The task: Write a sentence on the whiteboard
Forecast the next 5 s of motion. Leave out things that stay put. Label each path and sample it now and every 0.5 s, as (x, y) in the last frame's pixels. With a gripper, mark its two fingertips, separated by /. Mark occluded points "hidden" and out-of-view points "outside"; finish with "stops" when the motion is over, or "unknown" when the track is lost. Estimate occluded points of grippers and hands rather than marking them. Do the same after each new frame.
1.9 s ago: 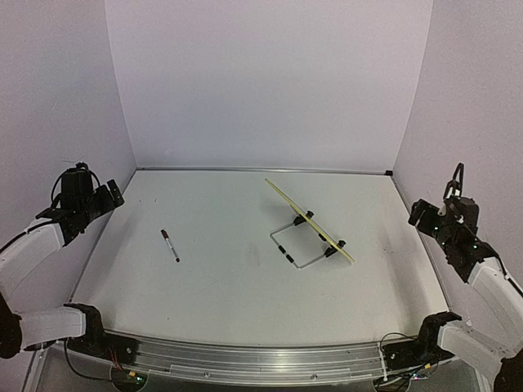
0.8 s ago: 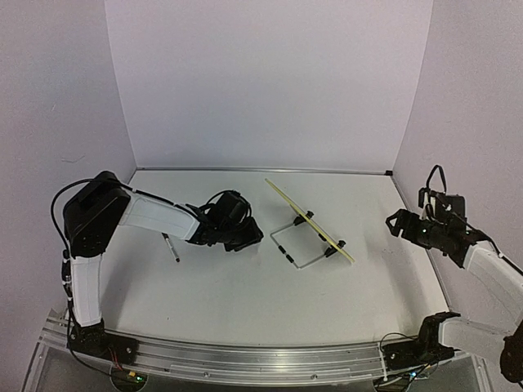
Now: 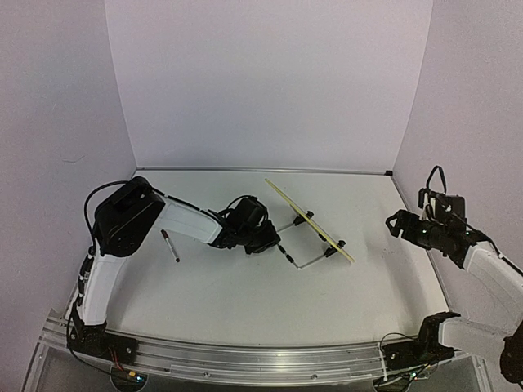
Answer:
yellow-framed whiteboard with stand: (308, 223) (311, 222) (308, 224) (281, 226) (282, 228) (282, 228) (282, 228) (282, 228) (274, 234) (269, 237) (265, 240)
left gripper: (278, 243)/(280, 238) (277, 241)/(279, 238) (276, 239)/(278, 235) (262, 229)/(263, 225) (249, 231)/(249, 227) (218, 221)/(219, 217) (199, 216)/(199, 212) (189, 220)/(190, 217) (186, 222)/(187, 219) (184, 221)/(185, 217) (182, 219)/(183, 215)
right gripper: (391, 234)/(386, 220) (392, 234)/(387, 220) (389, 237)/(380, 224) (351, 248)/(347, 243) (326, 234)/(324, 230) (312, 229)/(310, 224) (308, 225)/(306, 222) (308, 225)/(306, 222) (304, 235)/(302, 232) (304, 242)/(302, 238) (305, 248)/(302, 244)

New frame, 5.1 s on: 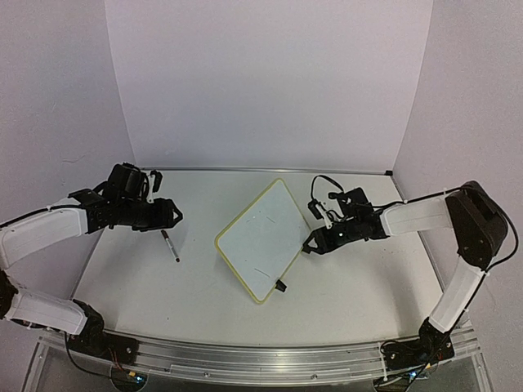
yellow-framed whiteboard with stand: (264, 240) (264, 240) (266, 238) (272, 231) (278, 223) (283, 219) (280, 225) stops
left gripper: (181, 219)/(182, 215) (181, 219)/(181, 215) (180, 216)/(181, 212) (178, 218)/(179, 214) (176, 220)/(178, 216) (174, 224)/(176, 220) (168, 234)/(171, 228) (167, 243)/(171, 238) (163, 238)/(170, 234) stops
right gripper: (305, 249)/(302, 245) (302, 252)/(301, 248) (302, 251)/(299, 247) (301, 256)/(298, 253) (301, 261)/(297, 259) (300, 267)/(296, 266) (294, 279)/(290, 278) (292, 285)/(288, 284) (303, 281)/(298, 279) (327, 272)/(323, 270) (331, 272)/(327, 270)

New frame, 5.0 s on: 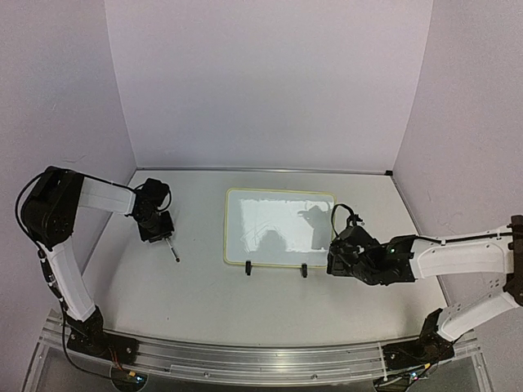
white marker: (171, 247) (167, 249) (175, 252) (183, 249) (192, 240) (196, 240) (201, 240) (204, 240) (205, 240) (228, 229) (260, 219)
red marker cap: (164, 234) (165, 236) (170, 238) (176, 235) (183, 226) (187, 227) (191, 228) (194, 228) (194, 228) (212, 217) (240, 210)
left gripper: (163, 239)/(172, 235) (163, 239)/(169, 237) (169, 242)/(174, 238) (176, 238)/(179, 234) (184, 229)/(185, 225) (188, 229)/(189, 225) (192, 230)/(193, 225) (195, 230)/(196, 225) (195, 230)/(197, 225) (192, 228)/(202, 215) (199, 225)/(214, 212)
right gripper: (331, 272)/(327, 270) (325, 271)/(321, 268) (294, 267)/(289, 257) (257, 266)/(250, 252) (219, 268)/(209, 254) (213, 264)/(205, 252) (207, 260)/(200, 249) (203, 256)/(199, 246) (202, 250)/(203, 243) (225, 237)/(228, 231) (260, 226)/(262, 220)

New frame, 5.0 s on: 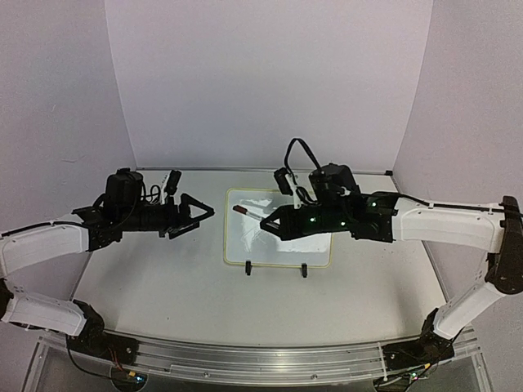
white marker: (260, 219) (253, 242) (253, 241) (254, 240) (254, 228) (256, 227) (257, 229) (257, 232) (257, 233) (256, 234) (261, 231)
red marker cap: (240, 210) (226, 239) (222, 239) (223, 237) (223, 228) (225, 226) (226, 228) (226, 230) (226, 232) (225, 233) (221, 228)
left gripper: (199, 225)/(214, 212) (224, 244)/(231, 238) (227, 243)/(230, 238) (226, 242)/(228, 236) (226, 233)/(227, 227) (227, 232)/(229, 226) (228, 233)/(230, 228) (228, 236)/(230, 230) (228, 237)/(230, 231) (228, 238)/(229, 232) (223, 234)/(225, 228)
right gripper: (260, 226)/(262, 220) (255, 247)/(257, 243) (254, 247)/(257, 243) (256, 248)/(259, 243) (264, 242)/(266, 237) (258, 227)/(260, 222) (254, 225)/(255, 220) (251, 233)/(253, 228) (251, 232)/(252, 227) (250, 234)/(251, 229) (257, 231)/(258, 227)

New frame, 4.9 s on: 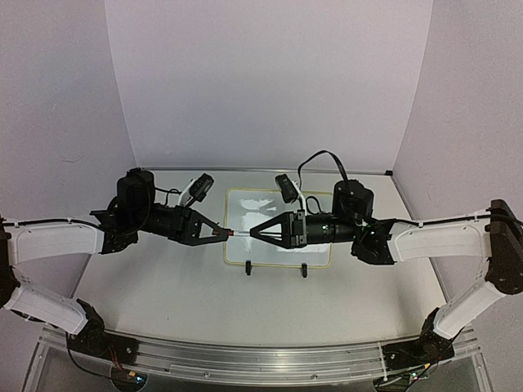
white marker: (256, 234) (276, 222) (288, 223) (299, 223) (311, 224) (311, 224) (310, 224) (310, 224) (308, 226) (306, 229) (293, 237)
red marker cap: (225, 233) (211, 216) hidden hidden hidden (212, 292) stops
left gripper: (227, 238)/(229, 232) (212, 221)/(214, 216) (212, 243)/(214, 237) (212, 264)/(215, 259) (212, 285)/(215, 281) (204, 277)/(212, 273) (211, 248)/(218, 244) (225, 212)/(227, 209) (226, 209)/(228, 206) (226, 212)/(228, 208) (226, 221)/(228, 217)
right gripper: (249, 234)/(251, 229) (277, 223)/(279, 219) (287, 224)/(289, 219) (297, 225)/(299, 220) (307, 225)/(309, 220) (307, 226)/(309, 221) (307, 226)/(309, 221) (306, 225)/(308, 221) (305, 227)/(307, 223) (303, 230)/(305, 225) (290, 237)/(291, 233)

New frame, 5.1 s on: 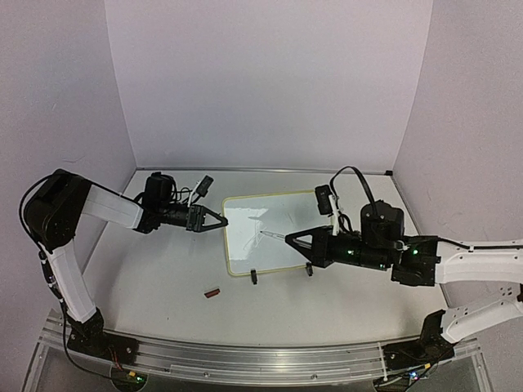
white marker: (288, 239) (265, 225) (258, 219) (255, 219) (254, 218) (255, 214) (249, 214) (248, 216) (250, 222) (257, 225) (250, 227)
right gripper: (285, 240)/(287, 236) (261, 226)/(263, 222) (254, 221)/(255, 217) (251, 221)/(253, 217) (250, 219)/(252, 215) (250, 215)/(253, 211) (245, 216)/(248, 212) (244, 217)/(247, 213) (246, 222)/(248, 218) (253, 225)/(254, 221) (246, 227)/(248, 223)

